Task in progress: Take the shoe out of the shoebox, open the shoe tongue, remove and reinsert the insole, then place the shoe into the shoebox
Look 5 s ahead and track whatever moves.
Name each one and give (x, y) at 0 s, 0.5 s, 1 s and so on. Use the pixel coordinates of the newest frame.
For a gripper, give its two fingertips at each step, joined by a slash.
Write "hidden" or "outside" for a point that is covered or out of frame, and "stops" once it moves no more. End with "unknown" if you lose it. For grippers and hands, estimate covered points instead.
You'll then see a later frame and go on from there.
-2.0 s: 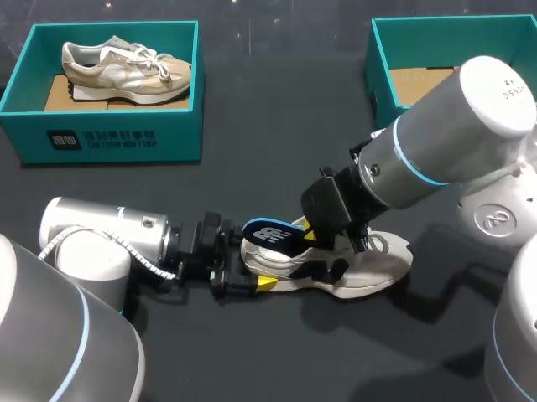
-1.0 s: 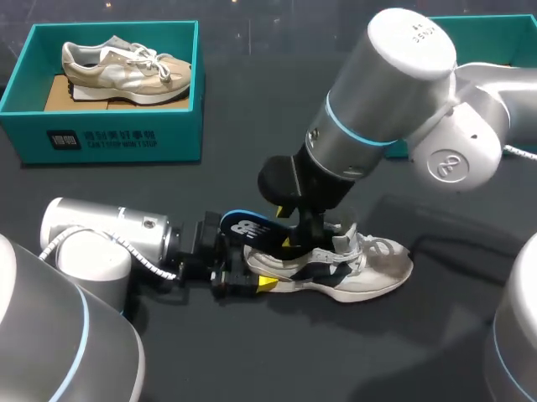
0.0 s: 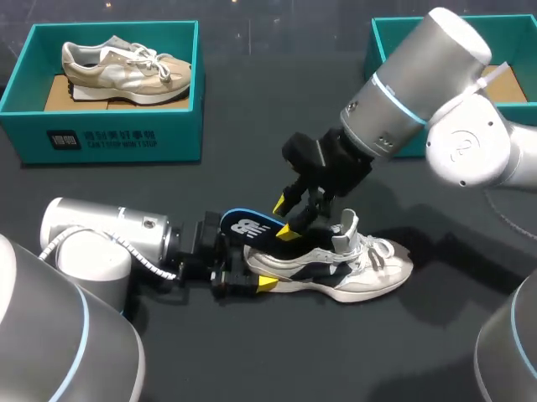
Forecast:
black and blue insole: (290, 242) (290, 242) (290, 242) (285, 237) (268, 220) (258, 206) (273, 182) (289, 159) (312, 176) (329, 187) (336, 188)
robot's right gripper: (280, 240)/(277, 219) (277, 245)/(276, 231) (269, 245)/(269, 235) (262, 243)/(262, 241) (244, 220)/(243, 218) (217, 195)/(216, 193) (235, 168)/(234, 165) (264, 143)/(264, 141) (295, 153)/(295, 152) (313, 162)/(313, 161) (316, 164)/(316, 163)

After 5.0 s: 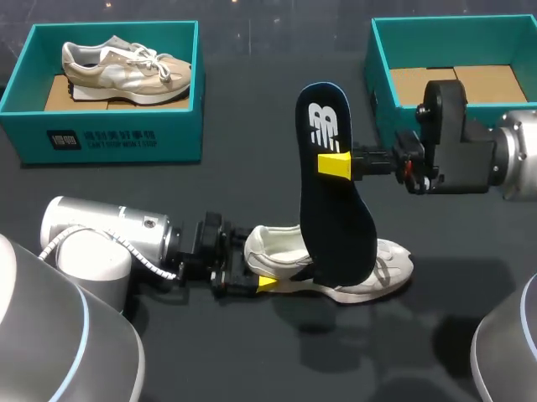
robot's left gripper: (278, 247)/(277, 282) (271, 245)/(270, 283) (255, 237)/(252, 274) (253, 228)/(252, 267) (254, 220)/(256, 261) (257, 221)/(261, 264) (262, 221)/(264, 262) (274, 210)/(276, 251) (292, 205)/(295, 243) (305, 222)/(307, 249) (309, 240)/(309, 248)

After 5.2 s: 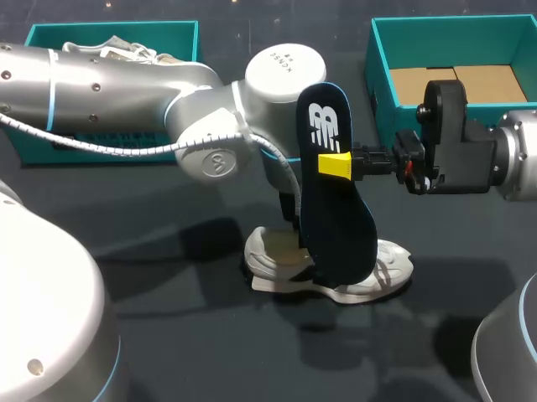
white sneaker with dark logo: (329, 264) (317, 261) (299, 255) (283, 250) (275, 254) (277, 264) (281, 268) (283, 269) stops
black and blue insole: (336, 188) (336, 188) (336, 188) (336, 188) (336, 188) (336, 188) (336, 188) (336, 188) (336, 188) (336, 188) (345, 180)
robot's left gripper: (309, 245)/(309, 246) (303, 239)/(302, 241) (292, 227)/(291, 228) (283, 224)/(281, 224) (286, 227)/(284, 227) (290, 242)/(288, 242) (297, 246)/(296, 247) (323, 240)/(298, 244) (334, 198)/(289, 213) (332, 181)/(289, 202) (332, 156)/(296, 184)

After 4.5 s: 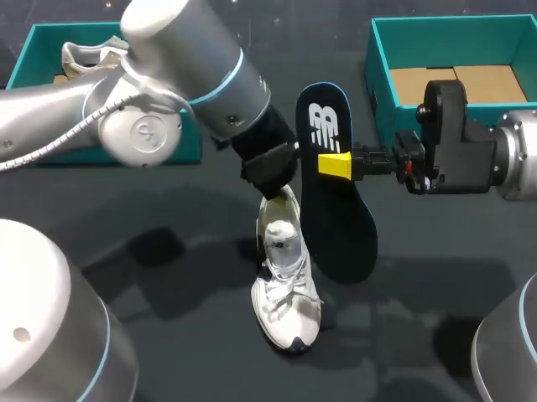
black and blue insole: (336, 188) (345, 180) (355, 173) (364, 165) (366, 148) (361, 140) (352, 139) (345, 138) (339, 138) (333, 137) (327, 138)
robot's left gripper: (332, 181)/(289, 202) (332, 156)/(296, 184) (337, 125)/(312, 162) (310, 102)/(300, 142) (303, 106)/(295, 146) (303, 108)/(295, 147) (308, 102)/(298, 142) (312, 107)/(302, 147) (319, 116)/(312, 141) (318, 121)/(314, 139) (318, 127)/(315, 140)
robot's right gripper: (317, 164)/(317, 163) (317, 164)/(317, 163) (317, 164)/(317, 163) (352, 138)/(351, 137) (355, 120)/(354, 119) (348, 104)/(347, 105) (336, 104)/(336, 105) (331, 107)/(331, 109) (323, 101)/(323, 103) (319, 102)/(319, 104) (310, 103)/(310, 105)

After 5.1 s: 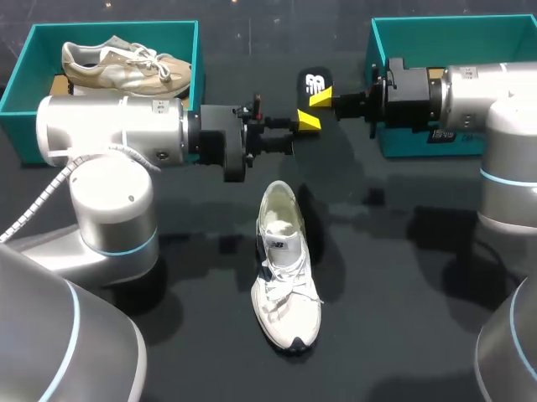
black and blue insole: (326, 138) (323, 138) (321, 135) (305, 138) (289, 142) (273, 146) (264, 134) (254, 123) (251, 125) (249, 130) (248, 135)
robot's left gripper: (319, 127)/(316, 140) (319, 131)/(318, 137) (319, 134)/(319, 136) (298, 135)/(298, 137) (273, 135)/(272, 138) (272, 138)/(271, 141) (254, 131)/(253, 134) (252, 131)/(252, 134) (248, 135)/(248, 137) (250, 138)/(250, 138) (247, 129)/(247, 128)
robot's right gripper: (309, 103)/(309, 105) (306, 104)/(307, 106) (307, 102)/(307, 108) (317, 90)/(318, 124) (328, 95)/(327, 131) stops

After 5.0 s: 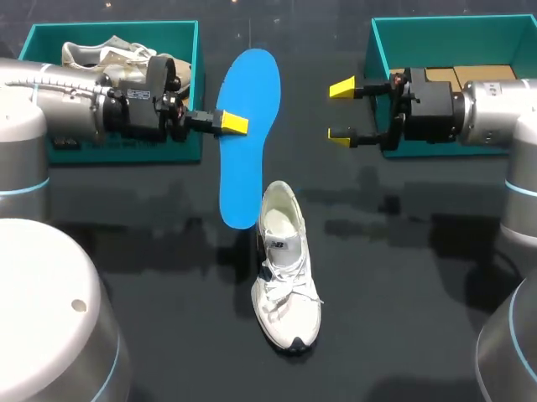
black and blue insole: (248, 135) (252, 139) (257, 143) (261, 147) stops
robot's left gripper: (247, 129)/(247, 128) (247, 133)/(247, 131) (253, 132)/(253, 130) (262, 135)/(262, 133) stops
robot's right gripper: (329, 94)/(328, 131) (329, 94)/(328, 131) (329, 94)/(328, 131) (329, 96)/(329, 132) (333, 84)/(346, 121) (318, 57)/(348, 91) (282, 36)/(328, 63) (243, 44)/(301, 53) (209, 63)/(269, 60) (197, 71)/(257, 59) (195, 64)/(255, 53)

